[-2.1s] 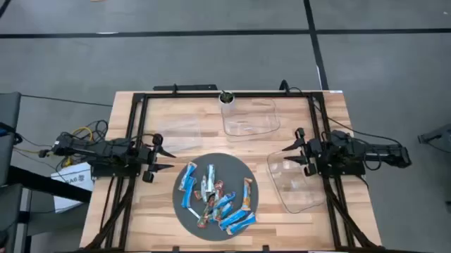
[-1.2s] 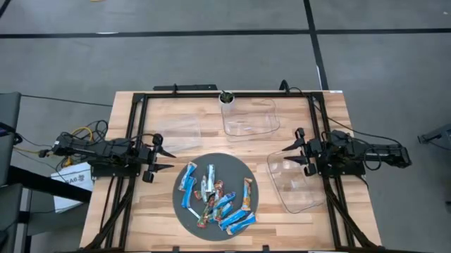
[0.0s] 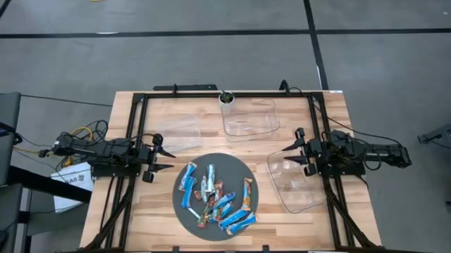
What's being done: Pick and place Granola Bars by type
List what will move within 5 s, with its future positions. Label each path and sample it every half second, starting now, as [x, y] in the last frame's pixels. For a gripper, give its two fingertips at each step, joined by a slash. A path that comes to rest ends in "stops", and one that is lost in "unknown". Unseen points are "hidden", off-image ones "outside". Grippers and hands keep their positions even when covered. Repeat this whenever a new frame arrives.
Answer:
blue granola bar: [188, 192] [188, 192] [188, 192] [188, 192] [188, 192] [188, 192] [188, 192] [188, 192] hidden hidden [178, 137]
robot's left gripper: [176, 158]/[174, 166] [176, 155]/[175, 163] [180, 148]/[180, 155] [194, 159]/[194, 167] [197, 174]/[199, 181] [191, 181]/[195, 187] [187, 187]/[192, 191] [186, 188]/[190, 192] [189, 190]/[191, 193] [197, 183]/[198, 184] [182, 135]/[183, 136]

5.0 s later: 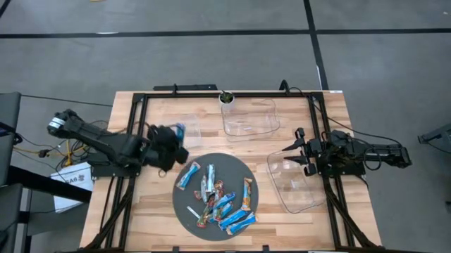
robot's left gripper: [182, 135]/[183, 136] [167, 128]/[168, 128] [168, 130]/[170, 130] [166, 131]/[173, 132] [188, 141]/[192, 147] [203, 187]/[202, 195] [218, 201]/[217, 210] [220, 204]/[221, 212] [220, 198]/[222, 206] [220, 197]/[221, 204] [219, 203]/[219, 203]

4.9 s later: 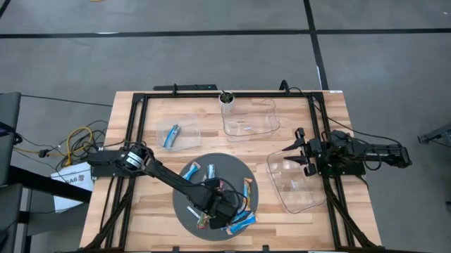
robot's left gripper: [219, 203]/[219, 203] [221, 195]/[221, 195] [210, 170]/[210, 170] [211, 140]/[211, 140] [196, 132]/[196, 132] [178, 129]/[178, 129] [177, 134]/[177, 134] [177, 136]/[178, 136] [177, 135]/[178, 135] [177, 137]/[178, 138] [177, 135]/[183, 138]

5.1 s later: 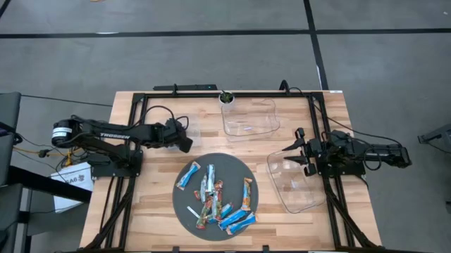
light blue and white granola bar: [188, 176] [188, 176] [188, 176] [188, 176] [188, 176] [189, 176] [198, 171] [213, 159] [219, 141] [222, 119] [238, 108]
robot's left gripper: [178, 134]/[185, 137] [194, 140]/[198, 147] [193, 173]/[195, 180] [190, 171]/[194, 177] [187, 172]/[191, 177] [188, 173]/[190, 176] [199, 174]/[199, 176] [216, 155]/[217, 157] [223, 143]/[224, 145] [223, 117]/[225, 119] [242, 102]/[243, 104]

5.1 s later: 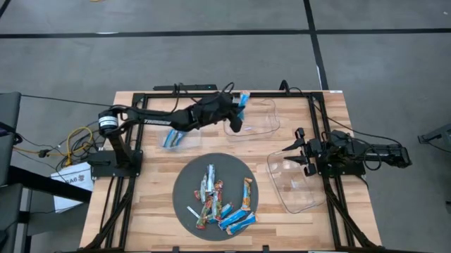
light blue and white granola bar: [242, 105] [237, 110] [235, 114] [237, 120] [243, 123] stops
robot's left gripper: [243, 104]/[244, 106] [236, 104]/[238, 105] [235, 113]/[236, 114] [234, 115]/[238, 117] [235, 115]/[240, 118] [244, 124]/[247, 130] [247, 150]/[245, 157] [243, 173]/[237, 176] [246, 191]/[239, 193] [251, 195]/[244, 195] [250, 193]/[243, 193]

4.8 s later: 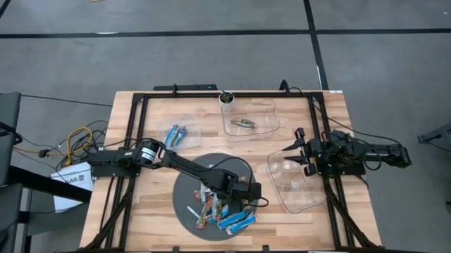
orange and blue granola bar: [245, 193] [245, 193] [246, 193] hidden hidden [247, 119] [246, 121] [245, 123] [244, 126] [244, 128] [245, 129]
robot's left gripper: [250, 194]/[244, 194] [250, 193]/[243, 193] [247, 191]/[246, 191] [249, 181]/[248, 181] [251, 147]/[250, 147] [249, 114]/[249, 115] [246, 118]/[246, 118] [245, 119]/[245, 119] [245, 117]/[244, 121] stops

